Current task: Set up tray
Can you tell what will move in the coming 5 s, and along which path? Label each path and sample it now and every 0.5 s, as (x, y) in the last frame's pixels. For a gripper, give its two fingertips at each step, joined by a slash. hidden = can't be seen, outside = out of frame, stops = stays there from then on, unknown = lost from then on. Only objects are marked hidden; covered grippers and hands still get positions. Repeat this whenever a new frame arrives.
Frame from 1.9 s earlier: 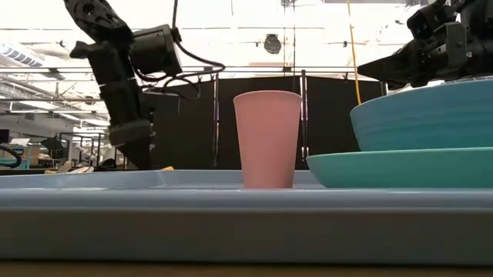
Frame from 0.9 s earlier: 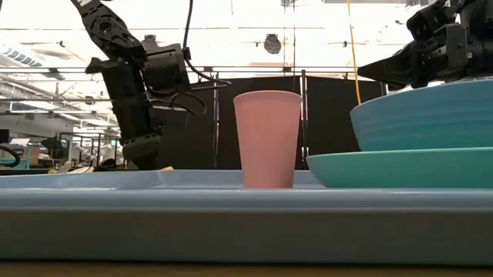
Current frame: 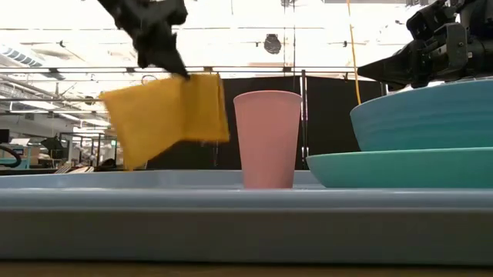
yellow cloth napkin: (165, 115) (172, 48) (173, 7) (215, 6) (153, 70) (135, 96) (150, 107) (169, 117) (194, 125) (220, 129) (220, 129)
robot's left gripper: (191, 82)/(191, 82) (196, 6)/(196, 5) outside outside outside (190, 44)/(190, 44) outside (235, 31)/(236, 28) (162, 78)/(158, 49) (170, 9)/outside (244, 13)/outside
robot's right gripper: (357, 70)/(357, 70) (359, 66)/(359, 66) (359, 59)/(359, 59) (363, 55)/(363, 55) (366, 51)/(366, 51) (366, 50)/(366, 50) (366, 49)/(366, 49) (366, 48)/(366, 48) (366, 48)/(366, 48) (363, 49)/(363, 49) (362, 60)/(362, 60)

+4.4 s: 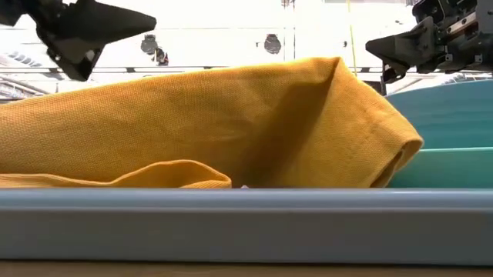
yellow cloth napkin: (220, 129) (220, 129) (220, 129) (220, 129) (220, 129) (214, 134) hidden hidden (466, 15) (266, 74) (164, 115)
robot's left gripper: (157, 19)/outside outside (283, 86)/(309, 77) (318, 23)/(298, 4) (388, 23)/(354, 31) (371, 99)/(323, 133) (371, 119)/(368, 121) outside outside outside (217, 67)/(217, 67)
robot's right gripper: (365, 45)/(365, 45) (362, 58)/(362, 58) (360, 68)/(360, 68) (360, 69)/(360, 69) (360, 70)/(360, 70) (360, 75)/(360, 75) (360, 75)/(360, 75) (360, 76)/(360, 76) (360, 75)/(360, 75) (359, 70)/(359, 70) (358, 68)/(358, 68)

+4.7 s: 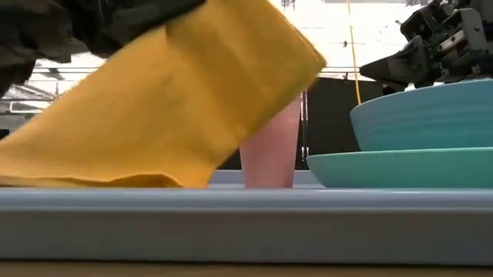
yellow cloth napkin: (166, 104) (162, 123) (159, 142) (158, 150) (158, 150) (157, 151) (156, 153) (143, 152) (122, 163) (119, 167) (111, 170)
robot's left gripper: outside (212, 82)/(212, 82) (176, 84)/(183, 83) (175, 20)/(155, 1) (215, 65)/(223, 47) (205, 115)/(208, 103) (207, 127)/(208, 125) (190, 118)/(190, 117) (165, 144)/(165, 144) (177, 146)/(180, 146) (174, 112)/(176, 111)

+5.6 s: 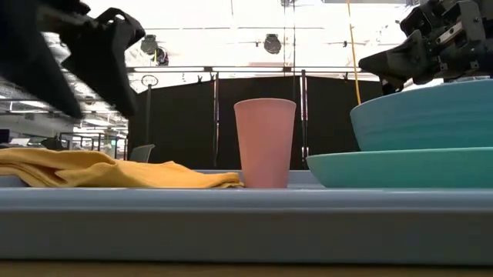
yellow cloth napkin: (108, 172) (108, 172) (108, 172) (109, 171) (114, 170) (126, 160) (134, 155) (129, 170) (127, 176) stops
robot's left gripper: (140, 117)/(92, 120) (141, 148)/(83, 171) (126, 155)/(51, 179) (105, 196)/(20, 233) (90, 217)/(86, 219) (176, 157)/(176, 157) (186, 150)/(171, 147) (161, 113)/(129, 113) (189, 34)/(184, 30) (161, 54)/(161, 53) (151, 148)/(150, 148)
robot's right gripper: (358, 63)/(358, 63) (358, 64)/(358, 64) (358, 64)/(358, 64) (358, 64)/(358, 64) (358, 65)/(358, 65) (358, 63)/(358, 63) (358, 63)/(358, 63) (358, 64)/(358, 64) (358, 63)/(358, 63) (357, 58)/(357, 58) (347, 71)/(347, 71)

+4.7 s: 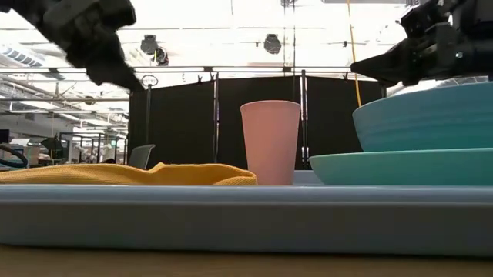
yellow cloth napkin: (127, 176) (127, 176) (135, 177) (146, 177) stops
orange-handled spoon: hidden hidden hidden (62, 174) (62, 174) (62, 174) (62, 174) (67, 162) (72, 149) (144, 108) (172, 116)
robot's left gripper: (150, 90)/(150, 90) (165, 136)/(164, 136) (161, 189)/(161, 189) (178, 171)/(177, 172) (93, 142)/(93, 142) (41, 152)/(46, 151) outside (6, 204)/(9, 205) (48, 184)/(49, 184) (186, 60)/(188, 59) (214, 126)/(216, 126)
robot's right gripper: (350, 66)/(350, 66) (347, 77)/(347, 77) (347, 79)/(347, 79) (347, 78)/(347, 78) (348, 82)/(348, 82) (348, 83)/(348, 83) (348, 84)/(348, 84) (348, 83)/(348, 83) (348, 84)/(348, 84) (350, 93)/(350, 93) (351, 99)/(351, 99)

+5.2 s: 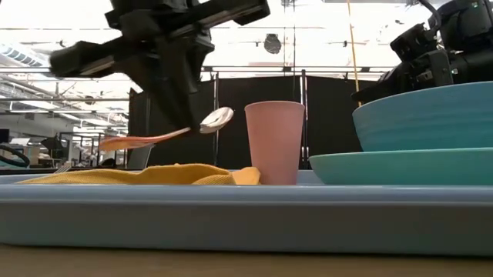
orange-handled spoon: (168, 134) (191, 143) (204, 176) (212, 178) stops
orange-handled fork: (45, 173) (45, 173) (45, 173) (45, 173) (45, 173) (45, 173) (45, 174) (46, 175) (52, 150) (103, 103) (164, 89)
robot's left gripper: (194, 136)/(196, 136) (210, 142)/(211, 142) (217, 189)/(220, 189) (192, 188)/(229, 183) (64, 62)/(75, 61) outside outside outside outside (141, 71)/(142, 70) (205, 116)/(206, 115)
robot's right gripper: (351, 97)/(351, 97) (351, 83)/(351, 83) (352, 85)/(352, 85) (352, 85)/(352, 85) (355, 85)/(355, 85) (358, 86)/(358, 86) stops

